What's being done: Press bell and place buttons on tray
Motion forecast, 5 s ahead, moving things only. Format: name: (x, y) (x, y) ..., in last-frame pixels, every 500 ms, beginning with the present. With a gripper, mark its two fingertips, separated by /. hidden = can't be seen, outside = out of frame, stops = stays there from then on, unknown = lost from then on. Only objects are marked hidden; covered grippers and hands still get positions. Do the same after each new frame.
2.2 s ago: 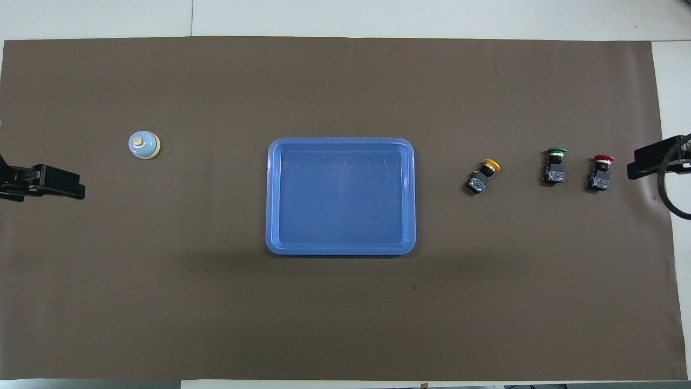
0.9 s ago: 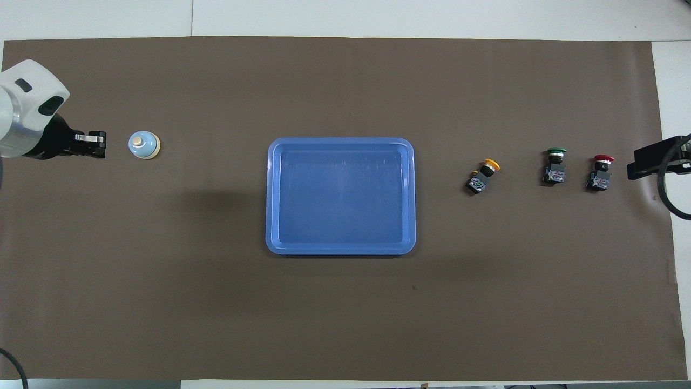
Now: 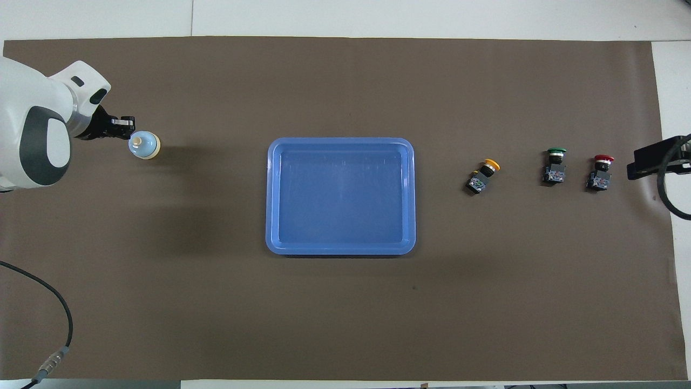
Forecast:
robot's left gripper: (124, 134)/(123, 134) (130, 134)/(130, 134) (130, 134)/(130, 134) (117, 139)/(88, 141) (74, 160)/(18, 165) (69, 178)/(9, 182) (75, 182)/(17, 186) (85, 193)/(26, 196) stops
robot's right gripper: outside/(635, 172) outside/(635, 172) outside/(635, 172) outside/(635, 172) outside/(635, 175) outside/(635, 177) (683, 172)/(620, 167) (586, 171)/(534, 159) (526, 165)/(484, 149) (507, 172)/(471, 157) (499, 178)/(464, 164)

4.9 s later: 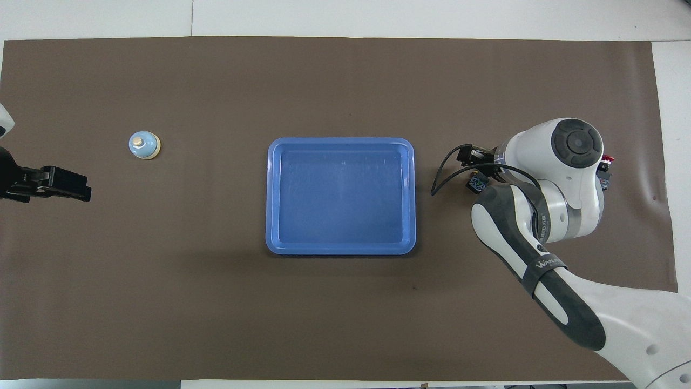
yellow push button: (483, 176) (482, 176) (472, 176) (467, 162) (460, 145) hidden hidden (389, 196) stops
robot's right gripper: (499, 177)/(465, 163) (491, 177)/(464, 167) (476, 179)/(460, 173) (482, 155)/(463, 149) (414, 175)/(395, 175) (398, 192)/(381, 193) (396, 197)/(379, 198) (412, 186)/(373, 187) (509, 140)/(465, 129) (590, 140)/(547, 130) (589, 152)/(549, 146)

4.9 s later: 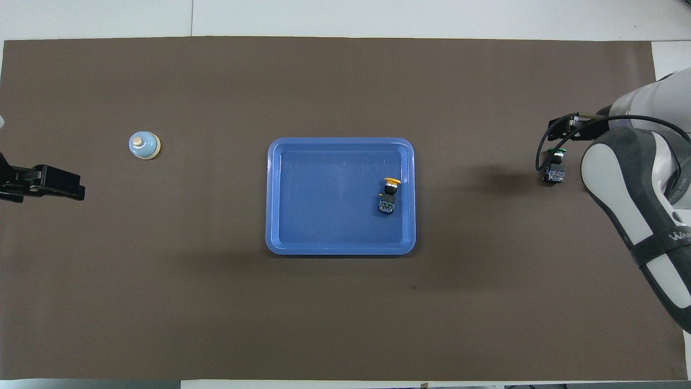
green push button: (555, 166) (555, 166) (555, 166) (549, 156) hidden hidden hidden hidden hidden (347, 193) (347, 193)
robot's right gripper: (594, 151)/(552, 144) (574, 164)/(536, 160) (563, 168)/(540, 166) (558, 161)/(541, 161) (513, 134)/(493, 134) (403, 166)/(383, 166) (353, 182)/(336, 183) (356, 192)/(340, 193) (362, 195)/(331, 193) (402, 167)/(361, 160) (520, 125)/(474, 116)

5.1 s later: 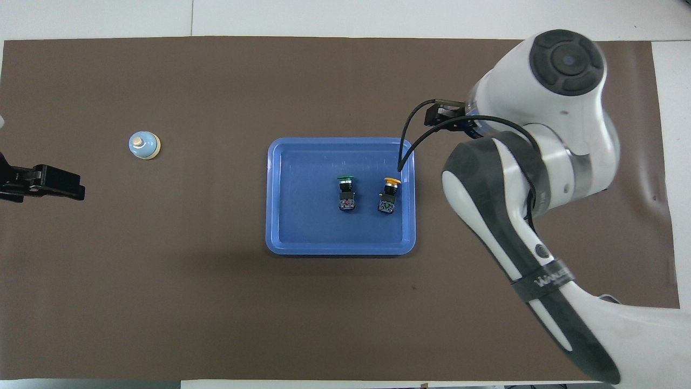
red push button: hidden (600, 173) (600, 173) (600, 173) (596, 173) (573, 161) (527, 133) (392, 144) hidden hidden hidden
robot's right gripper: (536, 123)/(490, 113) (617, 133)/(574, 123) (632, 156)/(592, 145) (619, 170)/(582, 158) (607, 176)/(579, 168) (598, 171)/(581, 167) (559, 134)/(540, 130) (413, 152)/(393, 148) (332, 187)/(314, 183) (319, 203)/(303, 199) (325, 205)/(299, 198)

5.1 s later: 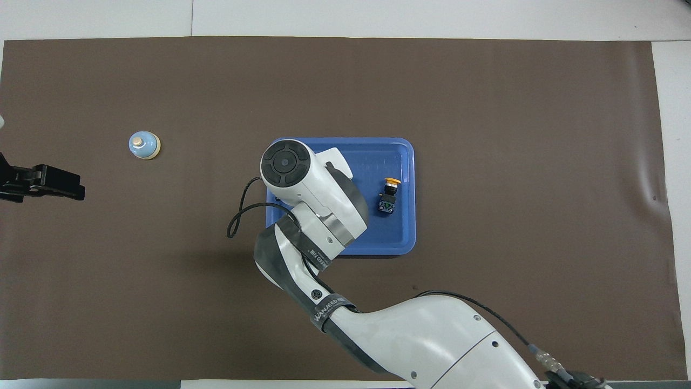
robot's left gripper: (78, 194)/(19, 197) (78, 194)/(19, 197) (77, 179)/(25, 182) (92, 152)/(92, 152) (125, 141)/(124, 141) (127, 140)/(126, 141) (128, 137)/(127, 137) (133, 138)/(132, 138) (133, 137)/(132, 137) (110, 143)/(109, 143) (81, 161)/(43, 164)
robot's right gripper: (330, 203)/(300, 195) (420, 144)/(378, 124) (567, 123)/(515, 114) (671, 141)/(611, 135) outside/(629, 170) (686, 174)/(623, 169) (681, 174)/(618, 170) stops

